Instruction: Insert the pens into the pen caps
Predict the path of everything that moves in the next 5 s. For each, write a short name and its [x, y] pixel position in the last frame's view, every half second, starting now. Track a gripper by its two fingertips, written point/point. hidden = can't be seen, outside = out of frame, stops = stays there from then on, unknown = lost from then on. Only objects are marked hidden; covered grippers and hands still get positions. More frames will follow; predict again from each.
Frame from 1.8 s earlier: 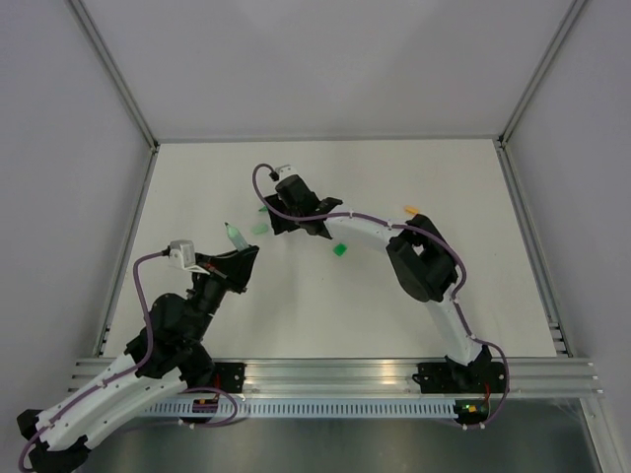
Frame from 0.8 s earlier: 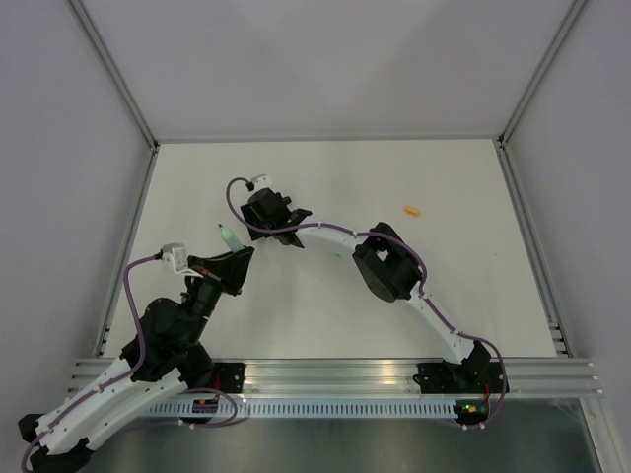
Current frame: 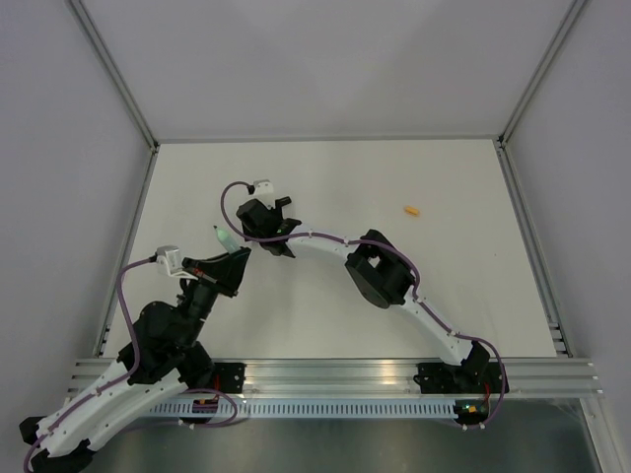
pale green highlighter pen: [229, 241] [229, 241] [251, 241] [272, 243] [255, 238] [245, 237] [245, 237] [243, 237] [257, 241] [290, 250] [304, 255]
pale green pen cap: hidden hidden hidden [329, 255] [329, 255] [329, 255] [329, 255] [329, 255] [329, 256] hidden [307, 212]
robot's left gripper: [246, 246]/[248, 247] [246, 247]/[248, 247] [265, 250]/[267, 250] [286, 254]/[287, 254] [269, 246]/[270, 246] [259, 245]/[261, 245] [259, 245]/[261, 245] [258, 245]/[260, 246] [265, 247]/[266, 247] [300, 261]/[301, 261] [313, 267]/[314, 268]
robot's right gripper: [252, 227]/[272, 223] [258, 225]/[272, 222] [298, 233]/[311, 229] [329, 191]/[338, 189] [330, 225]/[344, 232] [330, 237]/[342, 247] [329, 248]/[340, 257] [331, 253]/[337, 258] [333, 252]/[338, 254] [326, 206]/[332, 206] [303, 209]/[310, 208]

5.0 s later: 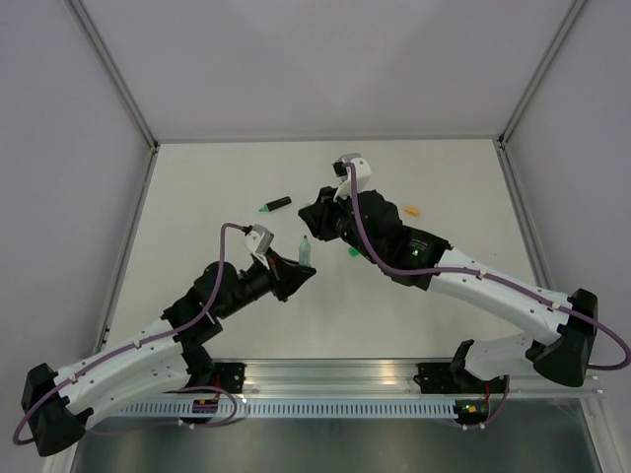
pale green highlighter pen: [305, 255] [307, 256] [306, 256] [305, 256] [303, 258] [301, 260] [301, 252] hidden [302, 262] [304, 269] [309, 264]
pale green pen cap: [307, 212] [305, 220] [306, 224] [307, 230] [304, 240] [302, 244] [302, 237] hidden [302, 247] [305, 254] [310, 249]
robot's left gripper: [313, 267]/[314, 268] [315, 268]/[316, 269] [314, 268]/[315, 269] [313, 267]/[314, 268] [310, 270]/[311, 271] [307, 274]/[309, 275] [310, 263]/[311, 264] [310, 265]/[312, 266] [309, 275]/[310, 277] [311, 281]/[312, 282] [314, 278]/[315, 280]
robot's right gripper: [303, 209]/[310, 208] [301, 217]/[307, 215] [299, 225]/[305, 223] [304, 225]/[310, 223] [301, 238]/[307, 236] [298, 245]/[306, 243] [289, 248]/[313, 239] [285, 224]/[306, 217] [300, 237]/[301, 237] [302, 245]/[304, 244] [308, 245]/[310, 244]

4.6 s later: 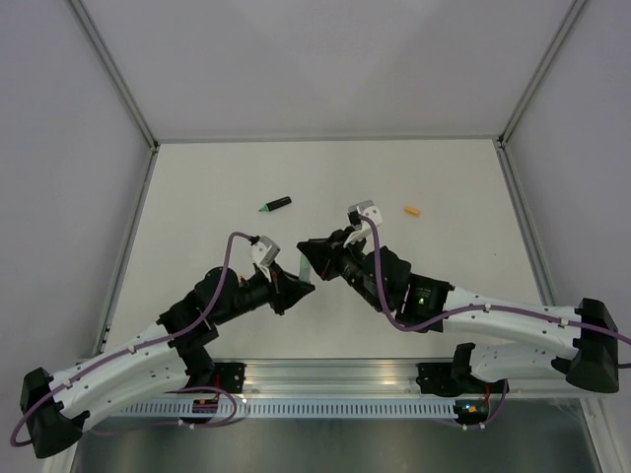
pale green highlighter pen: [305, 270] [309, 263] [314, 256] [318, 253] [321, 262] [336, 268] [345, 265] [345, 265] [345, 265] [345, 265] hidden
pale green pen cap: [306, 255] [311, 248] [316, 241] [319, 238] [320, 249] [330, 253] [341, 249] stops
orange highlighter pen: hidden hidden hidden hidden hidden hidden [225, 288] [225, 288] [225, 288] [225, 288] [237, 280]
robot's left gripper: [311, 280]/[313, 281] [313, 278]/[315, 280] [325, 269]/[326, 270] [323, 272]/[325, 272] [323, 281]/[324, 281] [314, 278]/[328, 275] [267, 225]/[290, 221] [218, 266]/[241, 276] [216, 275]/[234, 286] [221, 280]/[235, 287] [232, 286]/[237, 288]
robot's right gripper: [303, 245]/[305, 244] [309, 246]/[311, 245] [319, 231]/[327, 228] [379, 188]/[406, 189] [374, 224]/[401, 221] [380, 225]/[406, 223] [346, 239]/[369, 233] stops

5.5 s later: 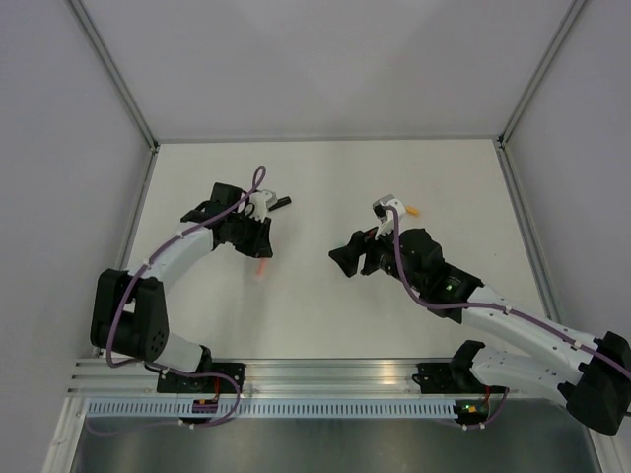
orange highlighter pen: [262, 263] [306, 246] [325, 247] [350, 230] [374, 213] hidden hidden hidden hidden hidden hidden
orange pen cap: [412, 210] [412, 210] [412, 210] [412, 210] [412, 210] hidden [412, 210] [411, 211] [405, 214] [392, 217] [372, 214]
robot's left gripper: [267, 252]/[271, 255] [305, 235]/[310, 237] [324, 239]/[328, 240] [326, 234]/[330, 235] [313, 223]/[333, 231] [311, 276]/[331, 280] [319, 278]/[336, 285] [321, 277]/[336, 283] [320, 277]/[336, 284] [315, 278]/[333, 284] [305, 272]/[326, 277]
robot's right gripper: [331, 251]/[351, 241] [310, 267]/[328, 253] [320, 257]/[329, 251] [323, 251]/[327, 249] [372, 219]/[375, 219] [410, 167]/[414, 167] [414, 180]/[418, 180] [416, 190]/[419, 190] [417, 209]/[420, 209] [404, 216]/[408, 216] [375, 218]/[378, 218]

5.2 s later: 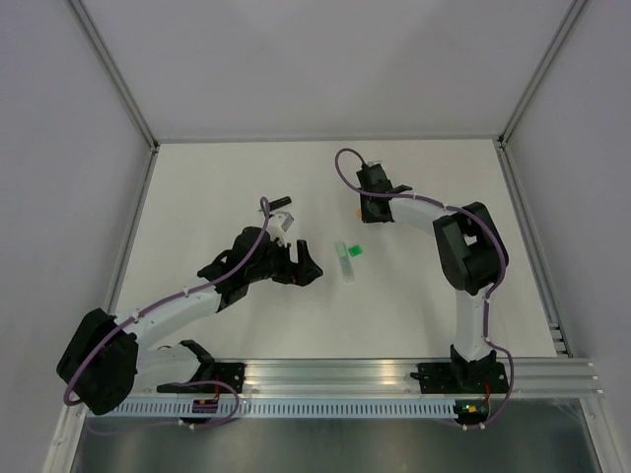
orange highlighter pen: hidden [417, 193] [424, 206] [423, 209] [425, 209] [427, 209] [428, 209] [418, 213] [387, 222] [344, 239] [330, 232]
orange pen cap: [363, 212] [365, 212] [365, 212] [365, 212] hidden hidden hidden hidden [350, 185] [333, 197] [324, 200]
robot's left gripper: [298, 266]/[321, 271] [328, 198]/[352, 212] [341, 200]/[360, 214] [344, 207]/[363, 217] [355, 208]/[372, 218] [357, 209]/[371, 217] [364, 214]/[368, 217] [355, 222]/[359, 225] [355, 190]/[360, 191] [331, 200]/[336, 202] [324, 200]/[329, 202]
robot's right gripper: [370, 217]/[374, 217] [408, 204]/[412, 205] [413, 216]/[416, 216] [411, 218]/[415, 218] [412, 219]/[416, 218] [414, 219]/[418, 218] [415, 219]/[419, 219] [410, 221]/[413, 221] [377, 234]/[379, 232] [333, 252]/[336, 250] [325, 243]/[328, 241]

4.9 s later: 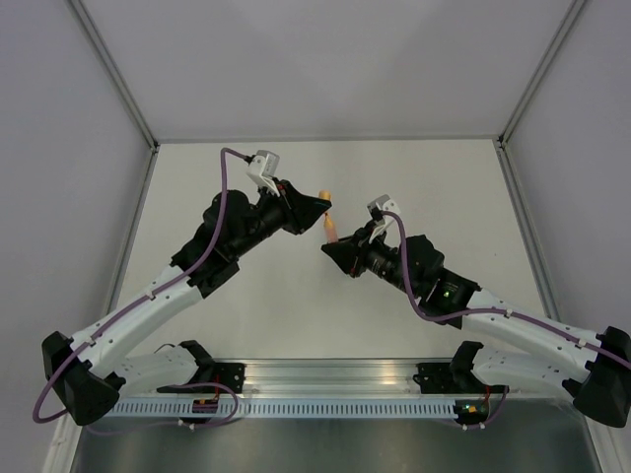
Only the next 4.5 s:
orange highlighter pen: [330, 233] [330, 229] [334, 219] [336, 214] [331, 218] [324, 227] [322, 233] [324, 233] [324, 232] [325, 224]
robot's right gripper: [324, 244]/[327, 242] [324, 241]/[327, 239] [322, 237]/[325, 235] [326, 225]/[330, 224] [322, 231]/[325, 230] [316, 239]/[319, 237] [314, 247]/[317, 246] [315, 246]/[318, 245] [315, 245]/[318, 244] [316, 236]/[319, 234]

